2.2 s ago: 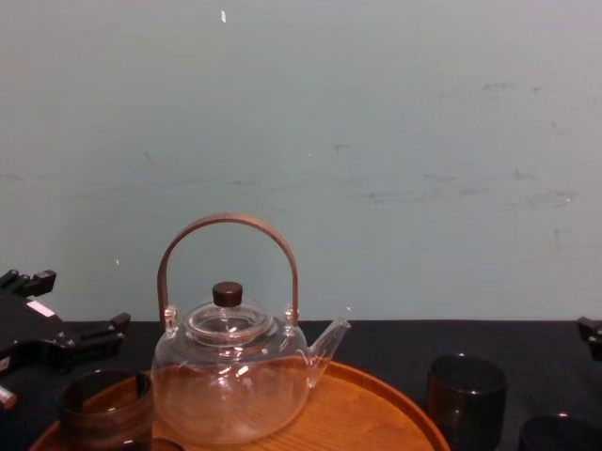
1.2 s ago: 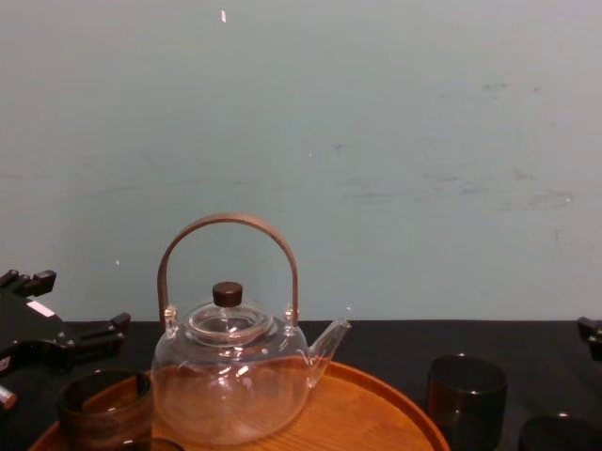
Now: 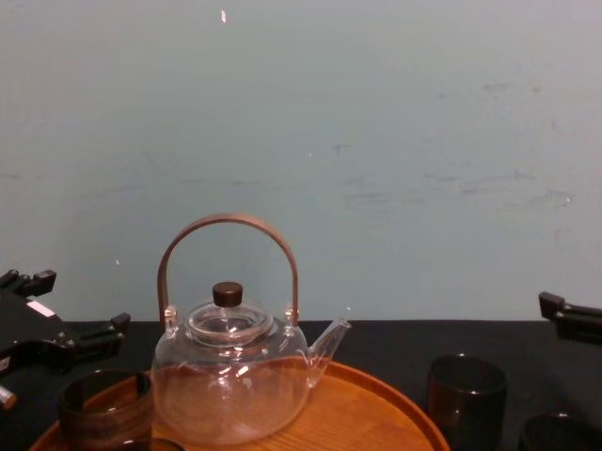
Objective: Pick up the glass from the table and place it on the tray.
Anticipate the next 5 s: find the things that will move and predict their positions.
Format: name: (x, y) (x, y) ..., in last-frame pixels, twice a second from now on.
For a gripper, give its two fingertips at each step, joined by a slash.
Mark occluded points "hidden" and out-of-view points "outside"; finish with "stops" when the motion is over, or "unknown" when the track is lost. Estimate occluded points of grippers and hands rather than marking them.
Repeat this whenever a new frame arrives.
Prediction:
dark tinted glass: (562, 445) (562, 445) (562, 445) (562, 445) (562, 445) (562, 445) (562, 445) (562, 445) (562, 445) (558, 443) (550, 437)
right gripper: (545, 303)/(600, 263) (524, 342)/(589, 294) (503, 380)/(577, 324) (529, 425)/(599, 369) (546, 446)/(600, 396) outside outside outside outside (519, 449)/(579, 447) (509, 449)/(568, 436)

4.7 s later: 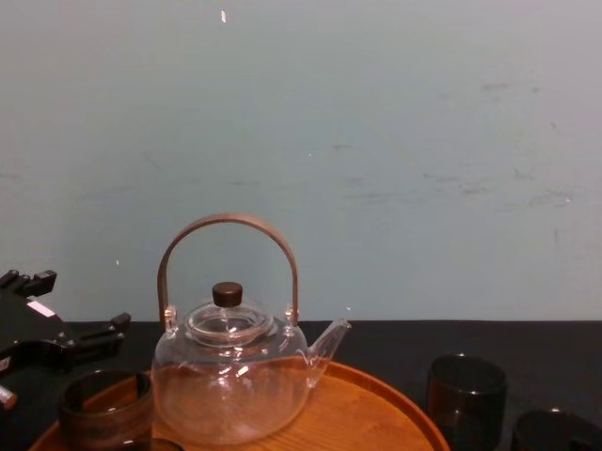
dark tinted glass: (556, 442) (546, 435) (537, 428) (480, 418) (398, 415) (341, 427) (308, 437) (288, 444) (283, 447) stops
right gripper: (516, 449)/(576, 444) (504, 449)/(563, 431) (491, 447)/(550, 418) (430, 443)/(490, 402) (347, 444)/(409, 399) (291, 449)/(354, 418) (260, 449)/(323, 436) (242, 449)/(304, 448) (237, 449)/(299, 449) (235, 449)/(301, 449) (229, 449)/(309, 442)

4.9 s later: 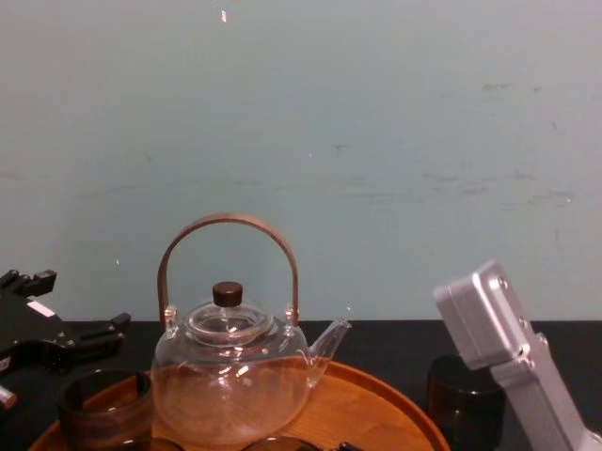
right gripper: (226, 449)/(307, 449) (243, 448)/(317, 406) (283, 409)/(353, 355) (361, 389)/(430, 342) (451, 395)/(519, 360) (486, 403)/(554, 376) (484, 403)/(552, 380) (479, 402)/(547, 380) (477, 399)/(544, 377) (466, 394)/(531, 374) (446, 394)/(507, 373)

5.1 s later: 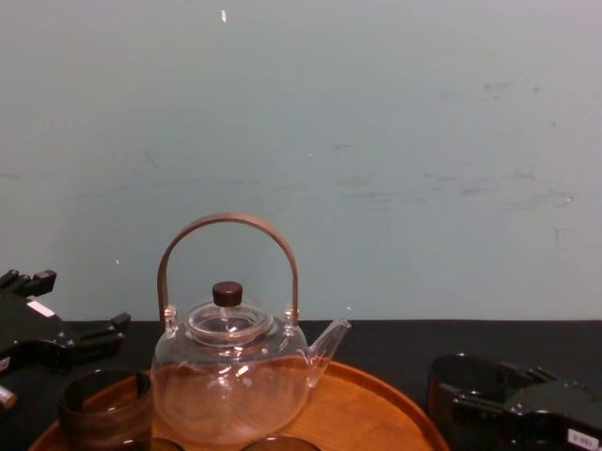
dark tinted glass: (467, 403) (467, 403) (467, 403) (467, 403) (466, 401) (454, 373) (428, 356) (391, 361) (365, 373) (352, 395) (347, 403)
right gripper: (442, 394)/(502, 373) (437, 396)/(496, 375) (432, 398)/(490, 377) (435, 397)/(488, 378) (435, 395)/(488, 376) (422, 367)/(477, 345) (397, 351)/(451, 325) (357, 358)/(414, 330) (330, 370)/(388, 341) (317, 396)/(373, 363) (313, 403)/(368, 370)

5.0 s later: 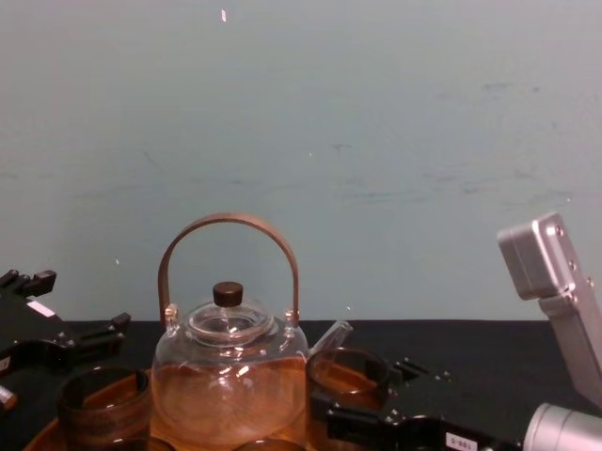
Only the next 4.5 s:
dark tinted glass: (347, 403) (349, 413) (350, 421) stops
right gripper: (313, 403)/(368, 370) (316, 416)/(370, 381) (318, 427)/(373, 390) (317, 429)/(376, 390) (323, 403)/(382, 363) (358, 377)/(418, 338) (434, 362)/(498, 327) (509, 352)/(575, 322) stops

